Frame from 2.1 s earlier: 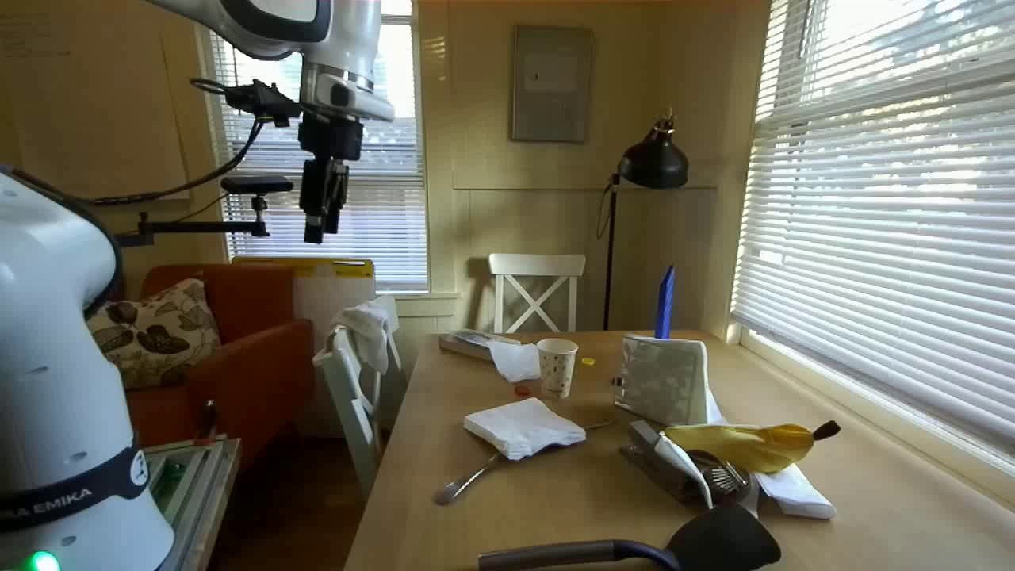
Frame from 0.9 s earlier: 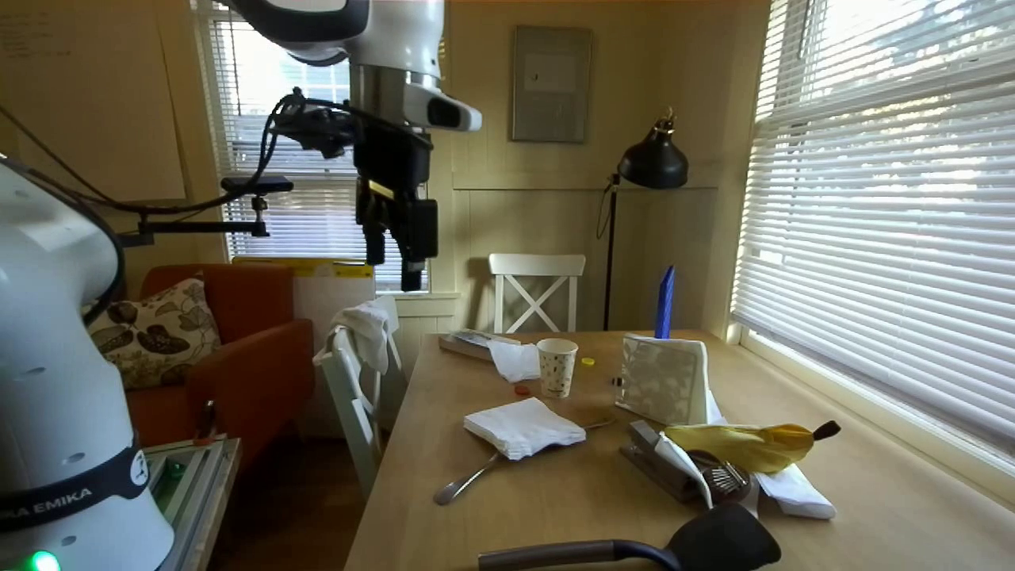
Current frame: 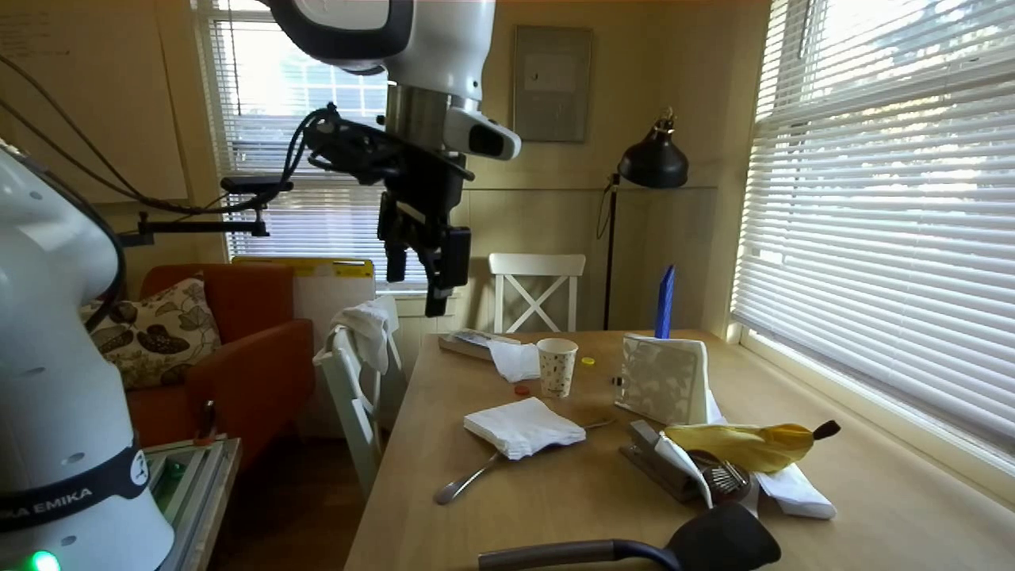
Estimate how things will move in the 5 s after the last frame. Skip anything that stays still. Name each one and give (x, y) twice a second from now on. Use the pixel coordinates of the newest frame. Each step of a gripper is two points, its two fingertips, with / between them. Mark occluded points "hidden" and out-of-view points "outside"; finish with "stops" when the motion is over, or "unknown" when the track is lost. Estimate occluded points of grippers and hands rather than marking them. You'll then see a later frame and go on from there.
gripper: (435, 316)/(399, 284) (518, 325)/(462, 299) (546, 357)/(490, 322) (552, 369)/(497, 330) (549, 406)/(510, 356) (554, 440)/(531, 388) (551, 454)/(534, 401) (550, 456)/(538, 403) (543, 463)/(531, 411) (540, 450)/(528, 409) (531, 437)/(527, 423)

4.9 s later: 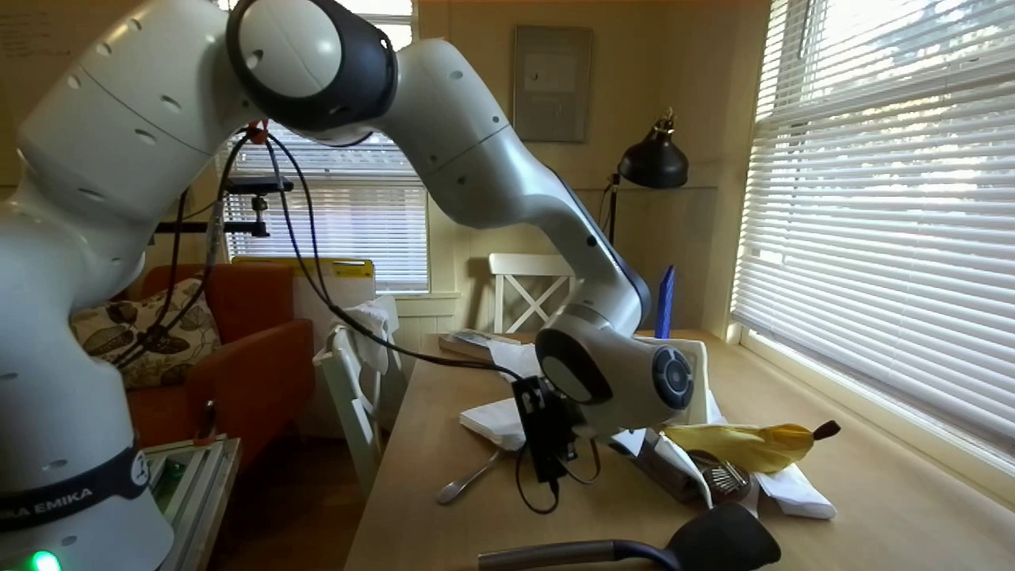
stack of white napkins: (517, 422) (511, 419) (519, 416) (557, 401) (594, 387) (639, 369) (710, 335) (738, 332) (737, 350) (750, 357) (745, 351)
gripper: (532, 439)/(527, 421) (520, 423)/(519, 419) (527, 403)/(525, 400) (573, 366)/(570, 364) (587, 360)/(583, 358) (663, 339)/(658, 337) (741, 290)/(736, 289) (742, 292)/(737, 291) (734, 320)/(729, 319) (753, 326)/(748, 326) (739, 327)/(734, 326)

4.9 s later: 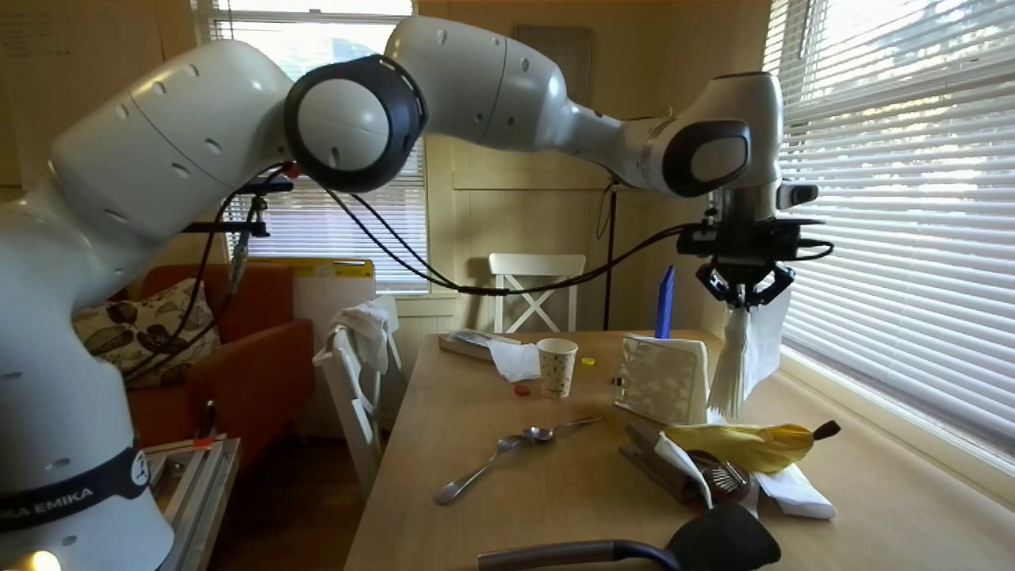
stack of white napkins: (747, 351) (737, 354) (715, 364) (701, 370) (696, 375) stops
gripper: (747, 325)/(742, 325) (740, 326)/(736, 325) (689, 340)/(685, 340) (671, 350)/(655, 346) (690, 337)/(648, 330) (712, 312)/(661, 309) (665, 302)/(620, 299) (658, 301)/(615, 298) (680, 287)/(637, 292) (680, 285)/(639, 292) (675, 283)/(652, 287)

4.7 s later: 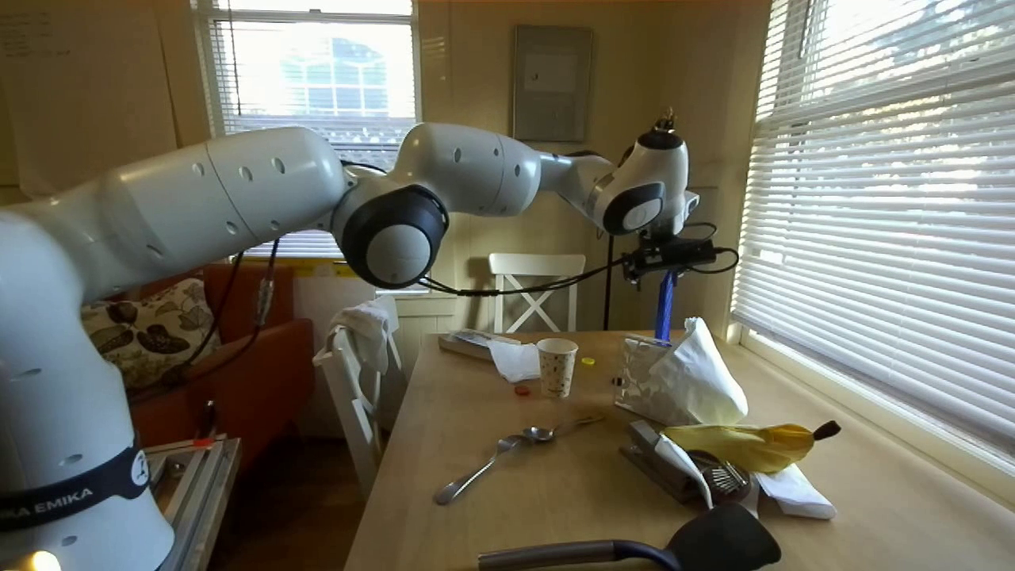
blue Connect Four grid: (663, 322) (665, 322) (662, 315) (652, 298) (645, 308) (638, 321) (633, 325) (631, 327) (630, 327) (630, 327) (634, 306)
gripper: (673, 285)/(639, 290) (675, 283)/(663, 285) (668, 283)/(659, 283) (659, 254)/(650, 255) (660, 249)/(651, 250) (656, 285)/(648, 285) (658, 291)/(640, 291) (663, 297)/(624, 295) (645, 309)/(624, 309) (639, 310)/(630, 310) (648, 287)/(639, 288)

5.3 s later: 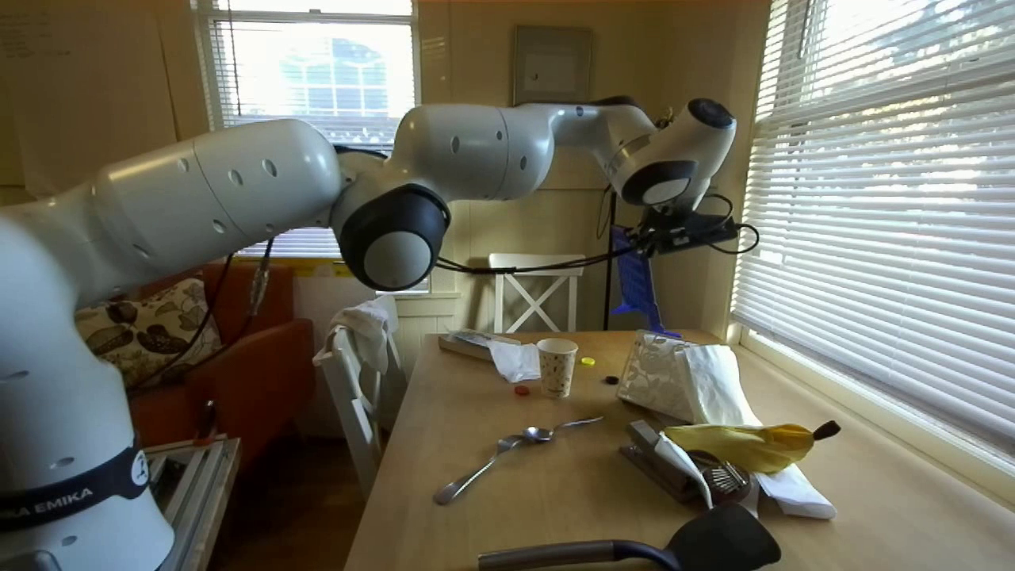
stack of white napkins: (714, 387) (723, 397) (737, 408) stops
blue Connect Four grid: (638, 285) (640, 255) (631, 254) (625, 255) (626, 262) (637, 257) (644, 249) (628, 259) (590, 286) (564, 311) (568, 326)
gripper: (649, 258)/(641, 260) (656, 233)/(647, 235) (649, 228)/(640, 230) (646, 226)/(638, 226) (649, 232)/(640, 232) (657, 229)/(648, 230) (675, 217)/(665, 218) (669, 227)/(659, 226) (634, 260)/(625, 257) (616, 281)/(608, 278) (624, 294)/(616, 292)

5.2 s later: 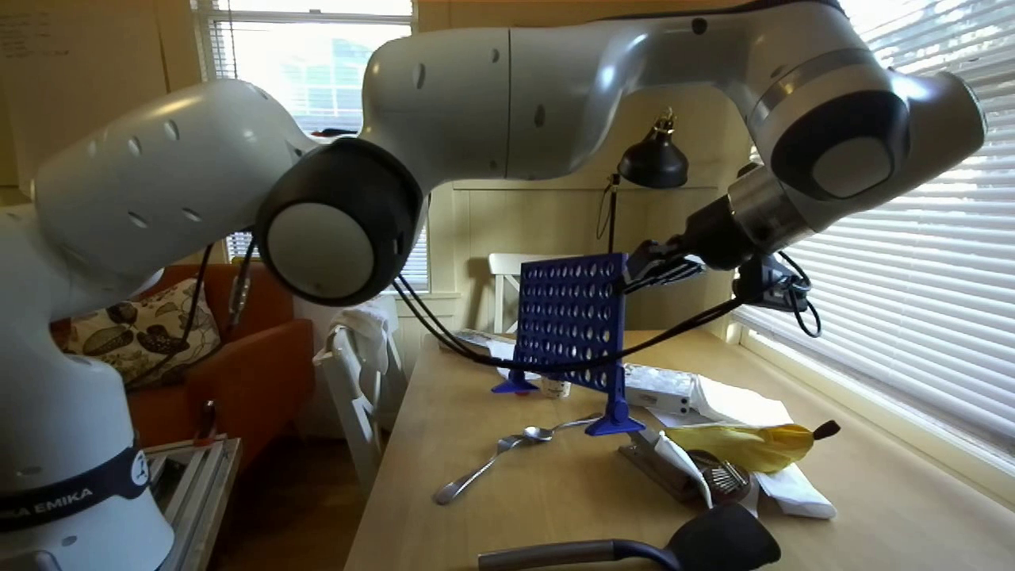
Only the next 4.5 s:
blue Connect Four grid: (569, 332) (579, 337) (560, 332) (547, 334) (540, 345) (549, 359) (566, 362) (577, 363) stops
gripper: (622, 295)/(614, 293) (628, 303)/(622, 306) (611, 302)/(606, 306) (599, 306)/(593, 307) (593, 322)/(587, 322) (601, 338)/(595, 338) (619, 343)/(612, 345) (631, 346)/(624, 349) stops

